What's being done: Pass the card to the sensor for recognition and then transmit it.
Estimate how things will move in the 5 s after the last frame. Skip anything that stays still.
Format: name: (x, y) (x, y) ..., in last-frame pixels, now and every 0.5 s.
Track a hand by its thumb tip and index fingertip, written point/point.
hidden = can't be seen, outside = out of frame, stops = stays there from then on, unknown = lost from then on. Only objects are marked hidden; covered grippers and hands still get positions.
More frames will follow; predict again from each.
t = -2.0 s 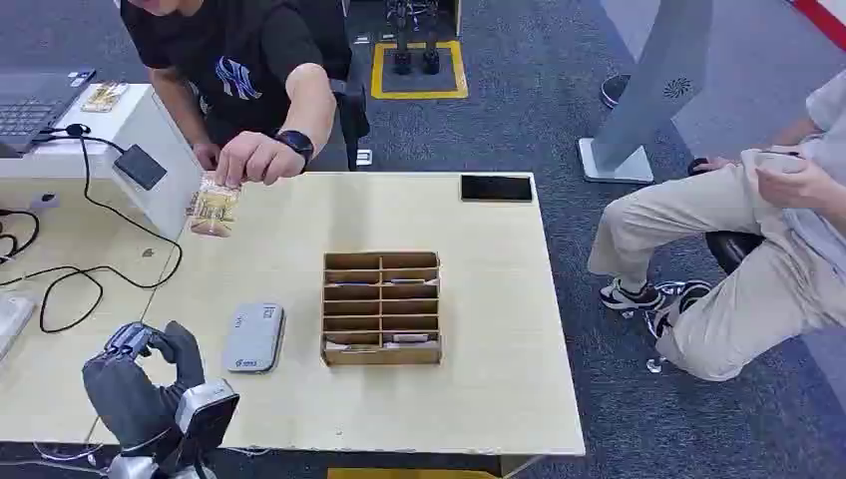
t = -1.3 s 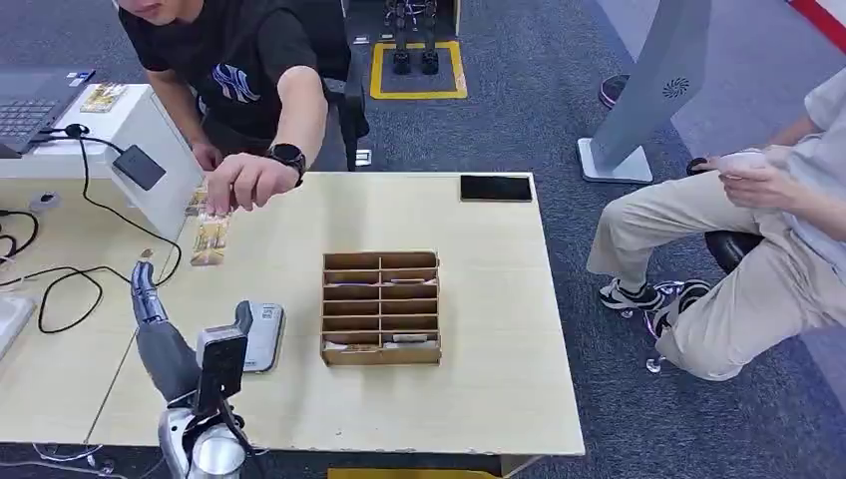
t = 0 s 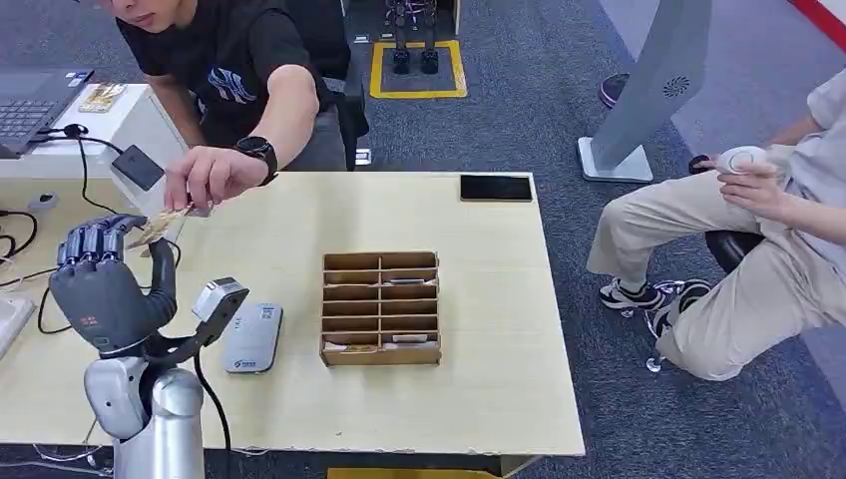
gold printed card: (159, 228) (152, 217) (147, 222) (150, 228) (152, 233) (164, 241) (213, 263) (264, 284) (269, 305) (263, 308) (238, 323)
silver card reader: (254, 337) (254, 337) (254, 337) (254, 337) (254, 337) (259, 338) (279, 340) (282, 330) (281, 315) (273, 315) (267, 315)
white handheld controller: (742, 163) (738, 168) (735, 172) (726, 187) (718, 201) (708, 216) (693, 235) (688, 256) (688, 269) stops
robot hand: (155, 239)/(140, 221) (137, 233)/(133, 225) (137, 233)/(133, 225) (145, 236)/(141, 228) (152, 239)/(149, 231) (165, 246)/(163, 238) (210, 269)/(208, 261) (260, 288)/(257, 279) (263, 310)/(261, 301) (259, 317)/(256, 309) (233, 329)/(227, 322)
human hand with watch, person in black on the right: (182, 204)/(169, 210) (176, 196)/(160, 197) (243, 238)/(237, 255) (246, 253)/(241, 273) (249, 267)/(246, 290) (253, 281)/(254, 304) (261, 286)/(270, 304) (269, 276)/(275, 299) (275, 268)/(280, 284) stops
human hand, person in gray on the right: (739, 167)/(719, 177) (735, 172)/(716, 183) (732, 177)/(716, 185) (722, 190)/(710, 199) (712, 203)/(704, 214) (701, 216)/(697, 228) (687, 234)/(684, 245) (683, 254)/(678, 268) (688, 253)/(678, 276) stops
human hand, person in gray on the left: (709, 159)/(698, 167) (720, 151)/(710, 160) stops

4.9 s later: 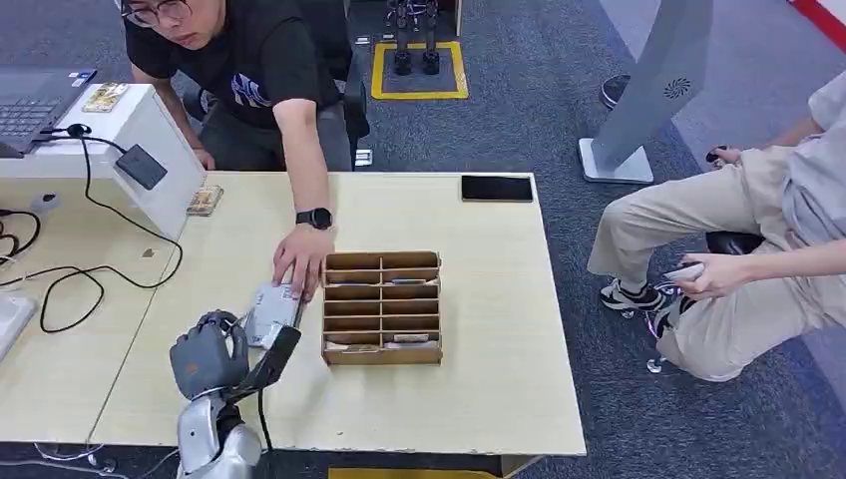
gold printed card: (243, 319) (217, 339) (216, 338) (215, 337) (224, 319) (238, 305) (272, 311) (305, 316) (303, 305) (301, 293) (292, 257)
silver card reader: (271, 315) (252, 314) stops
white handheld controller: (687, 274) (687, 267) (691, 243) (695, 220) (692, 226) (688, 232) (687, 234) (686, 237) (698, 191) (709, 144) (705, 129)
robot hand: (237, 327)/(231, 319) (217, 340)/(211, 332) (215, 341)/(210, 333) (213, 341)/(208, 333) (219, 324)/(214, 316) (231, 312)/(226, 304) (265, 322)/(261, 313) (299, 332)/(295, 323) (293, 321)/(288, 311) (288, 309)/(282, 299) (281, 277)/(271, 266)
human hand with watch, person in black on the right: (275, 266)/(275, 284) (262, 279)/(275, 296) (259, 280)/(273, 297) (256, 281)/(271, 298) (262, 269)/(268, 290) (265, 262)/(265, 285) (263, 266)/(264, 287) (260, 271)/(262, 290) (275, 271)/(283, 283) (290, 271)/(304, 275) (291, 242)/(301, 248)
human hand, person in gray on the right: (683, 258)/(674, 282) (683, 251)/(674, 275) (691, 232)/(677, 251) (698, 212)/(679, 226) (692, 220)/(675, 234) (688, 227)/(671, 241) (689, 228)/(671, 242) (690, 229)/(670, 242) (704, 181)/(681, 196) (718, 133)/(692, 151) (713, 117)/(686, 136)

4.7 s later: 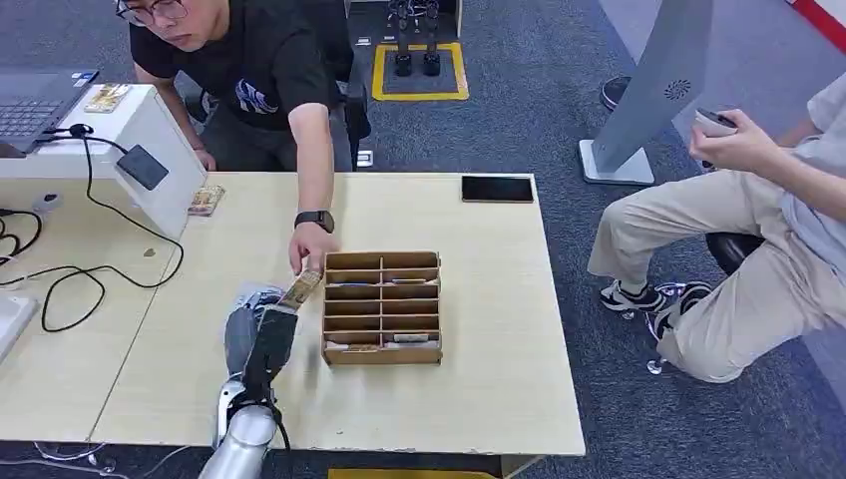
gold printed card: (300, 288) (286, 236) (278, 204) hidden hidden hidden (204, 201) stops
silver card reader: (252, 315) (254, 316) (255, 316) (255, 316) (255, 316) (254, 317) (250, 318) (253, 341) stops
wooden card organizer: (381, 308) (381, 308) (381, 308) (381, 308) (381, 308) (381, 308) (381, 308) (381, 308) (388, 311) (398, 314) (408, 317)
white handheld controller: (714, 126) (700, 131) (691, 134) hidden hidden hidden (831, 122) (800, 145) (783, 153) (770, 158) (757, 163)
robot hand: (286, 304)/(279, 294) (277, 259)/(266, 248) (276, 234)/(249, 217) (284, 241)/(227, 206) (292, 247)/(205, 195) (339, 306)/(257, 212) (364, 352)/(295, 234) (398, 370)/(404, 294) (401, 370)/(422, 308) (397, 367)/(418, 311) (393, 363)/(413, 314)
human hand with watch, person in black on the right: (296, 271)/(312, 273) (287, 223)/(294, 231) (266, 195)/(266, 207) (226, 195)/(225, 208) (186, 196)/(184, 209) (204, 219)/(199, 237) (254, 267)/(249, 286) (250, 289)/(250, 305) (271, 292)/(278, 302) (297, 289)/(313, 293) (324, 286)/(347, 285)
human hand, person in gray on the right: (723, 114)/(697, 132) (707, 119)/(678, 138) (720, 119)/(695, 140) (780, 112)/(763, 137) (839, 106)/(831, 134) (838, 116)/(830, 135) (826, 110)/(813, 131) (790, 132)/(780, 150) (772, 143)/(764, 159) (760, 151)/(753, 165) (747, 160)/(741, 172)

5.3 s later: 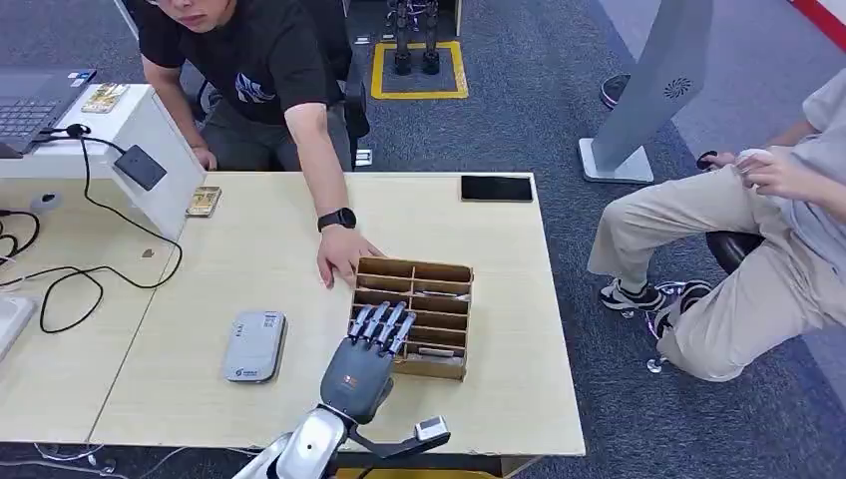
gold printed card: hidden hidden hidden hidden hidden (369, 332) (310, 285) (284, 208) (263, 172) hidden (202, 202)
white handheld controller: (755, 164) (748, 173) (736, 179) (735, 172) (769, 136) (804, 101) (745, 76) (683, 69) (689, 62) (748, 60) (789, 96)
robot hand: (393, 363)/(414, 315) (394, 357)/(407, 332) (390, 357)/(398, 347) (391, 357)/(400, 347) (383, 349)/(387, 338) (374, 340)/(374, 329) (300, 286)/(299, 272) (272, 205)/(270, 191) (267, 179)/(258, 163) (293, 187)/(214, 131) (276, 205)/(180, 159)
human hand with watch, person in black on the right: (329, 286)/(354, 283) (332, 286)/(357, 283) (329, 286)/(353, 284) (328, 286)/(348, 288) (328, 286)/(348, 286) (328, 286)/(349, 283) (338, 259)/(353, 266) (292, 214)/(293, 242) (276, 165)/(280, 181) (211, 180)/(201, 197) (224, 195)/(222, 209)
human hand, person in black on the left: (215, 160)/(210, 169) (215, 160)/(210, 169) (215, 160)/(210, 169) (215, 160)/(210, 169) (215, 160)/(210, 169) (215, 160)/(210, 169) (214, 160)/(209, 169) (213, 160)/(208, 169) (213, 160)/(208, 169) (208, 146)/(205, 157) (208, 132)/(201, 141)
human hand, person in gray on the right: (744, 161)/(739, 173) (735, 167)/(728, 180) (726, 175)/(719, 187) (730, 164)/(722, 180) (761, 132)/(748, 148) (793, 101)/(775, 116) (762, 70)/(723, 81) (705, 60)/(664, 77) (713, 52)/(665, 69) (772, 53)/(713, 62) (813, 91)/(759, 97)

